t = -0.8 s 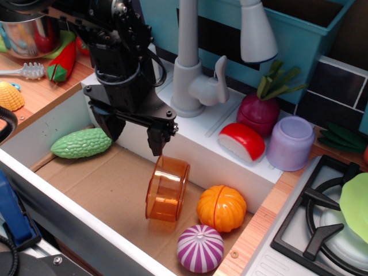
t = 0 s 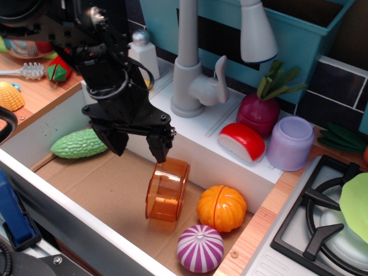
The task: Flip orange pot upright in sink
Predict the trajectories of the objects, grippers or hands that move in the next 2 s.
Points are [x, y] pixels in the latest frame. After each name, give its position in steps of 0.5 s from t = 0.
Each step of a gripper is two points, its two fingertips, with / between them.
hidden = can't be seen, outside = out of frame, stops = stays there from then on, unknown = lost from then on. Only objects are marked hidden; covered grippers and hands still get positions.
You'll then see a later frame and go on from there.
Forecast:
black robot gripper: [120, 155]/[161, 163] [125, 166]/[163, 167] [138, 174]/[170, 172] [161, 176]/[182, 175] [185, 179]/[195, 178]

